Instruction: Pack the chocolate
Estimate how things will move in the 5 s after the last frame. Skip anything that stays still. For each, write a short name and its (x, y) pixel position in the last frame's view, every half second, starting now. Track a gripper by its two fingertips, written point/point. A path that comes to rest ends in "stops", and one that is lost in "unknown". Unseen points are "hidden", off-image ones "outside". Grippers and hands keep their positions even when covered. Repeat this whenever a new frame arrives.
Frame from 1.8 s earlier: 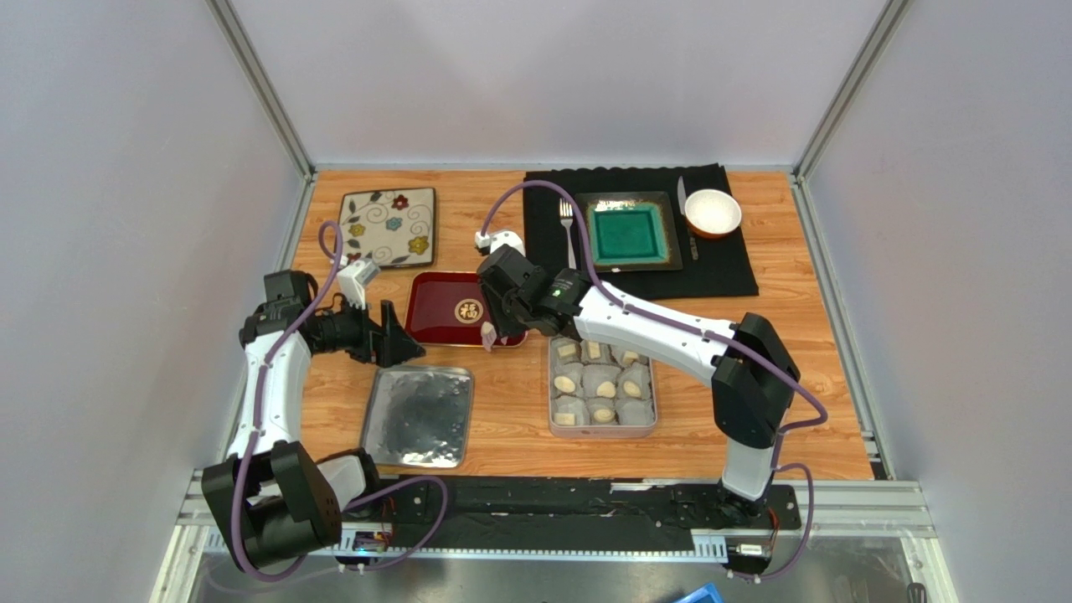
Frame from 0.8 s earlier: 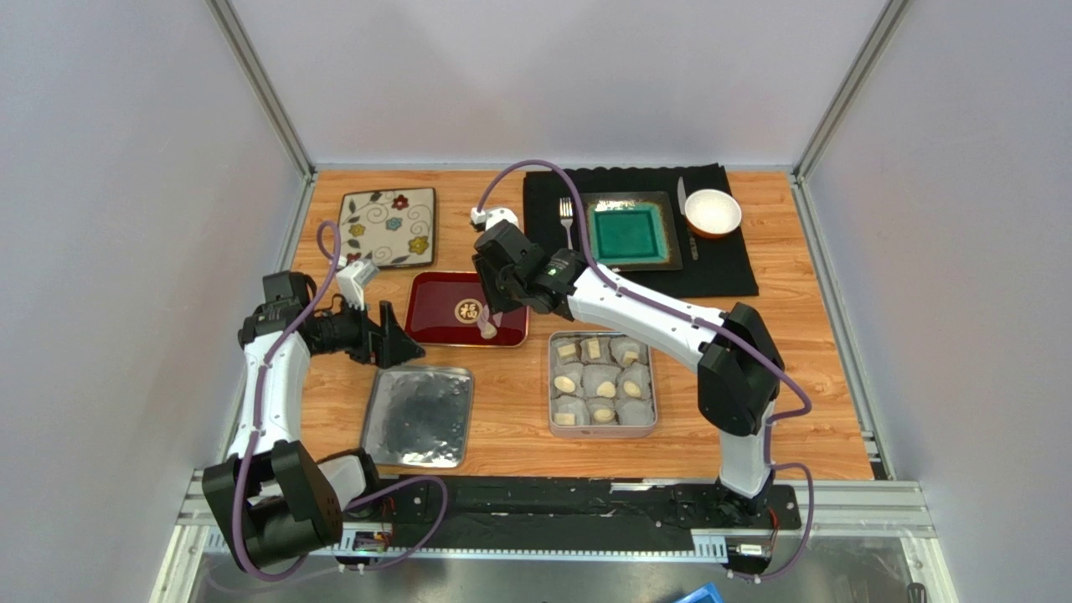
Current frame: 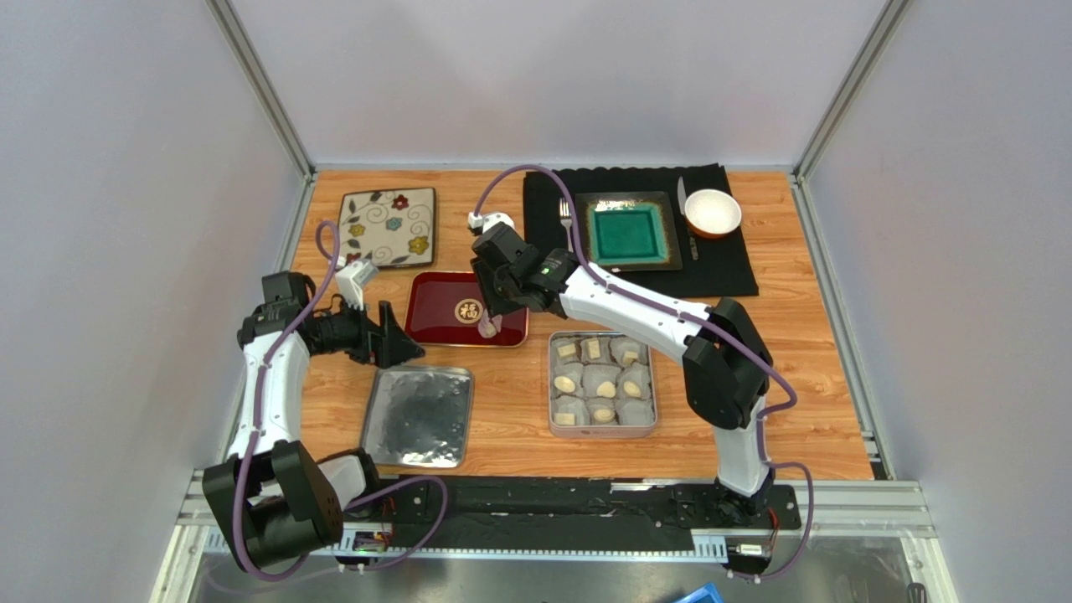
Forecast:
pink-tipped metal tongs: (494, 312) (494, 312) (523, 277) (534, 296) (498, 293) (494, 291) (495, 296) (507, 322) (514, 353) (514, 363) (514, 363)
robot's right gripper: (490, 304)/(501, 299) (490, 303)/(499, 300) (527, 270)/(535, 268) (525, 296)/(531, 294) (493, 283)/(498, 281) (488, 281)/(498, 278) (487, 286)/(499, 281) (485, 281)/(497, 277) (489, 291)/(506, 285) (502, 347)/(524, 335) (500, 358)/(528, 341)

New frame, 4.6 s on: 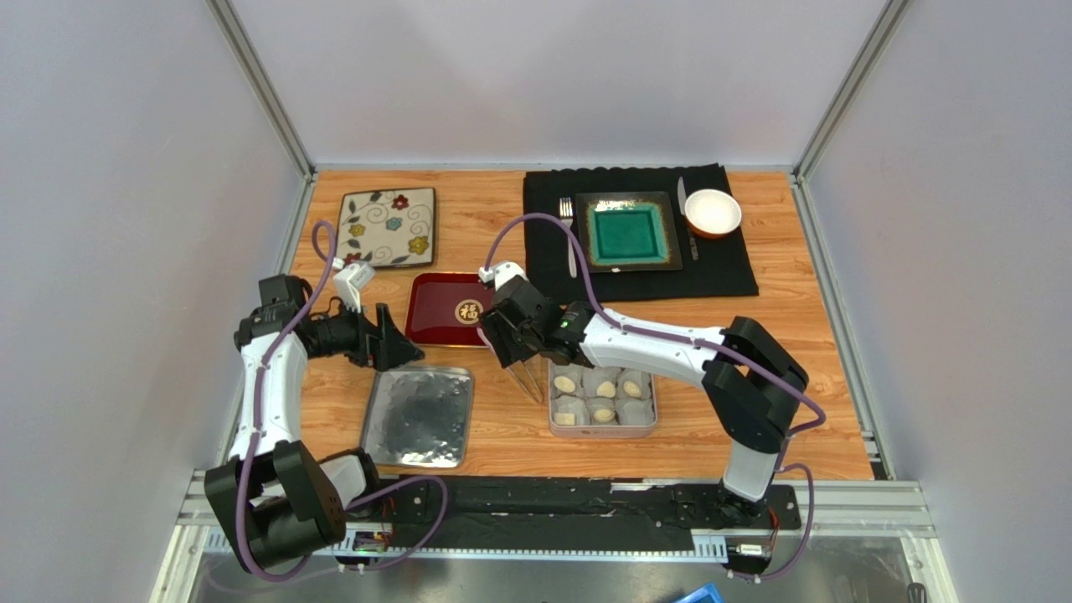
pink-tipped metal tongs: (514, 363) (514, 363) (514, 363) (505, 361) (483, 363) (483, 384) (492, 391) (490, 377) (472, 320) (469, 303) (469, 305)
robot's left gripper: (399, 344)/(423, 353) (399, 343)/(423, 352) (399, 343)/(423, 351) (405, 336)/(426, 346) (437, 343)/(444, 380) (437, 339)/(444, 386) (454, 368)/(454, 382) (455, 374)/(455, 379) (440, 325)/(440, 328) (434, 301)/(434, 304) (434, 303)/(434, 306)
robot's right gripper: (500, 350)/(522, 337) (497, 359)/(526, 342) (503, 370)/(524, 357) (512, 369)/(519, 365) (482, 380)/(486, 376) (494, 407)/(495, 403) (487, 397)/(488, 392) (489, 389)/(490, 385) (522, 329)/(543, 305) (513, 306)/(529, 294) (482, 304)/(483, 295)

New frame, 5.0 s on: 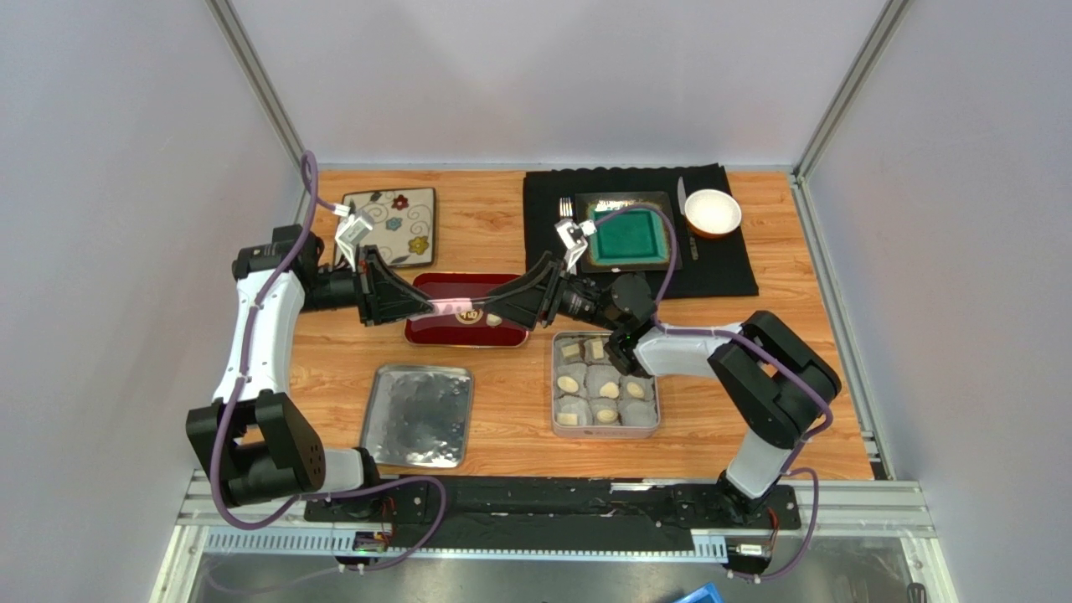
pink-tipped metal tongs: (469, 305) (467, 310) (459, 299) (457, 297) (456, 296) (459, 298) (463, 299) (464, 301) (458, 294) (454, 292) (449, 285)
robot's left gripper: (434, 303)/(434, 305) (431, 303)/(431, 305) (418, 290)/(418, 292) (418, 290)/(418, 292) (420, 299)/(421, 301) (423, 302)/(424, 304) (424, 301)/(424, 302) (424, 302)/(424, 304) (416, 298)/(417, 300) (413, 297)/(413, 298) (407, 287)/(408, 289)
robot's right gripper: (484, 302)/(486, 293) (469, 319)/(472, 306) (461, 335)/(468, 324) (432, 303)/(441, 292) (437, 291)/(443, 284) (442, 296)/(447, 286) (444, 301)/(451, 291) (447, 308)/(454, 297) (470, 281)/(477, 271) (465, 285)/(473, 275) (452, 291)/(459, 282)

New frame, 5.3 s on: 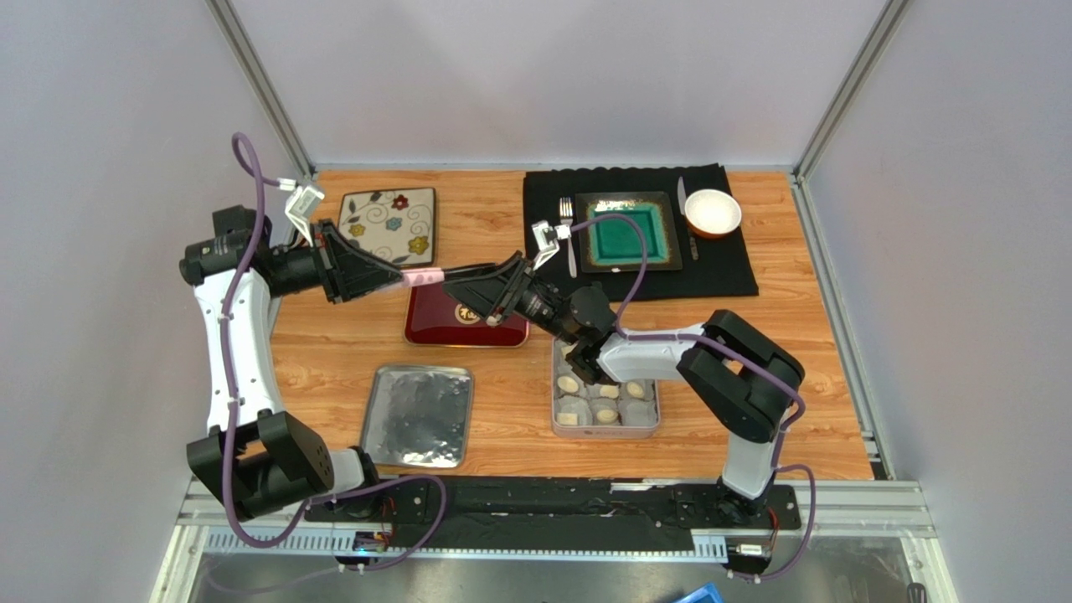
pink-tipped metal tongs: (446, 273) (442, 263) (444, 265) (445, 268) (447, 271) (446, 273) (443, 274) (456, 285) (487, 288) (515, 289) (515, 295)
robot's left gripper: (401, 270)/(402, 273) (398, 264)/(399, 266) (398, 262)/(399, 265) (401, 271)/(402, 272) (404, 276)/(404, 278) (403, 277)/(403, 278) (400, 276)/(401, 277) (404, 286)/(405, 289) (412, 286)/(417, 303) (449, 289)/(456, 324) (399, 317)/(430, 326)
robot's right gripper: (442, 283)/(447, 278) (433, 277)/(436, 274) (421, 286)/(426, 282) (421, 273)/(424, 270) (431, 265)/(435, 263) (432, 264)/(434, 262) (430, 271)/(432, 268) (444, 279)/(445, 278) (502, 269)/(505, 267) (501, 291)/(504, 288) (501, 294)/(504, 292)

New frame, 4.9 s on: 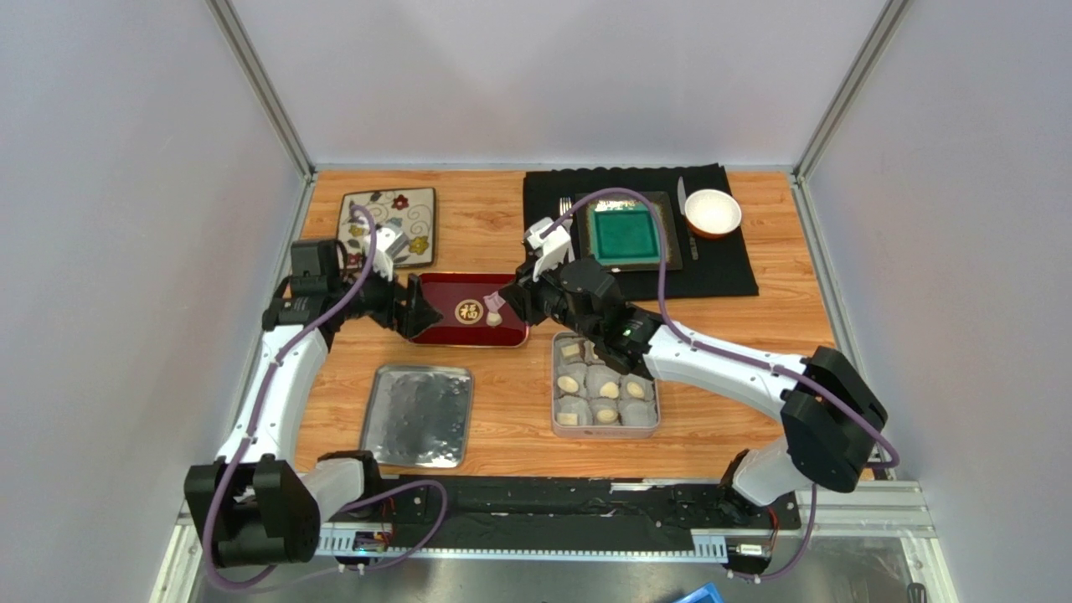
pink-tipped metal tongs: (518, 295) (508, 296) (503, 296) (506, 305) (506, 308) (506, 308) (507, 310) (546, 292) (634, 352) (660, 389) (661, 394)
white chocolate piece: (494, 318) (494, 318) (494, 318) (494, 318) (494, 318) (494, 318) (493, 320) (521, 297) (607, 356) (637, 398) (638, 409)
robot's left gripper: (413, 294)/(442, 313) (400, 352)/(431, 355) (396, 351)/(426, 354) (397, 351)/(427, 353) (397, 350)/(427, 352) (398, 348)/(427, 350) stops
robot's right gripper: (501, 291)/(504, 288) (488, 290)/(498, 284) (485, 292)/(499, 284) (487, 298)/(501, 290) (489, 301)/(503, 293) (489, 304)/(503, 296) (491, 303)/(501, 298) (530, 282)/(541, 277) (621, 344)/(632, 341) (647, 380)/(658, 378) (647, 390)/(661, 389)

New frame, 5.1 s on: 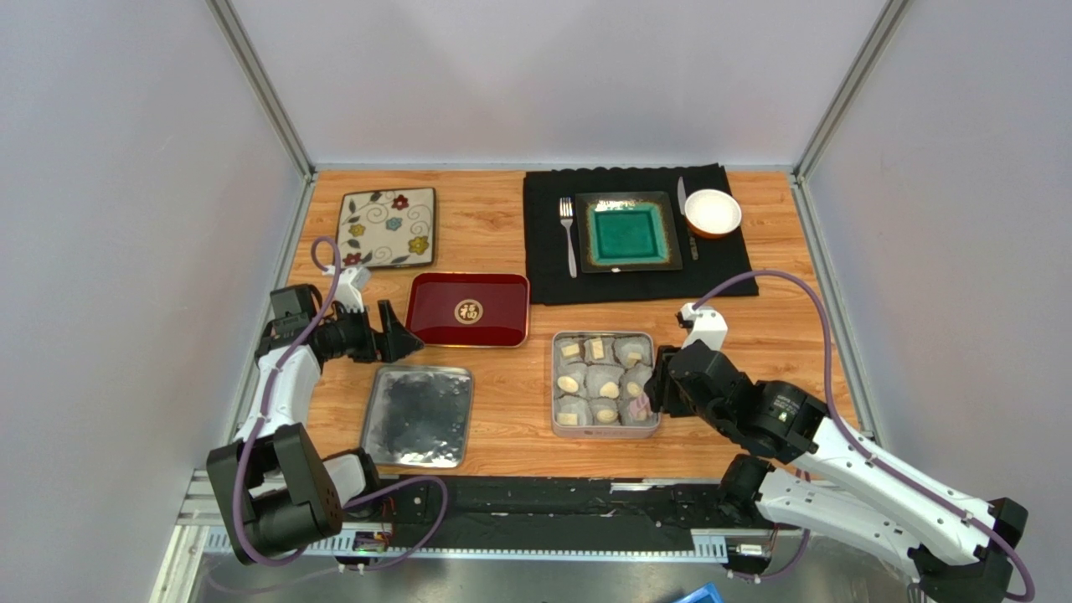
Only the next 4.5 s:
pink-tipped metal tongs: (662, 395) (685, 381) (698, 370) (691, 369) stops
square silver tin lid: (417, 415) (417, 415) (417, 415) (417, 415) (417, 415) (417, 415) (418, 417) (419, 420) (426, 420) (407, 368)
robot's left gripper: (393, 342)/(422, 343) (393, 341)/(422, 343) (393, 338)/(421, 340) (393, 338)/(422, 342) (398, 340)/(419, 369) (405, 353)/(415, 389) (406, 361)/(409, 381) (406, 369)/(409, 382) (404, 375)/(404, 375) (384, 337)/(384, 337)
robot's right gripper: (647, 389)/(663, 388) (668, 376)/(675, 376) (704, 357)/(711, 360) (681, 355)/(687, 358) (662, 332)/(707, 348) (676, 289)/(702, 300) (668, 287)/(686, 293) (659, 288)/(671, 292) (654, 288)/(662, 290) (629, 296)/(634, 297)

